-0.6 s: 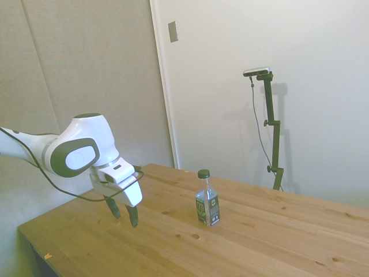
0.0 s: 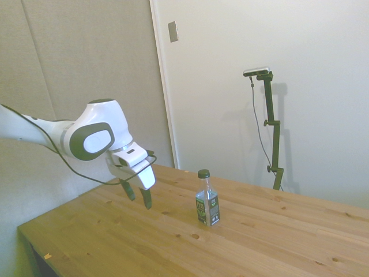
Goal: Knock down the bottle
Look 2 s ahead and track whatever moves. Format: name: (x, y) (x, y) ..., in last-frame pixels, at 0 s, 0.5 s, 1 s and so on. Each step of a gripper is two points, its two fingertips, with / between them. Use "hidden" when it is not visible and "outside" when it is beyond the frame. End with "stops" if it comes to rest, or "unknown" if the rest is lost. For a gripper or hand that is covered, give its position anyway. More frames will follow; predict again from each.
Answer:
robot gripper: (133, 200)/(149, 208) (164, 190)/(179, 199) (184, 191)/(196, 197) (193, 190)/(199, 193) (198, 186)/(200, 187)

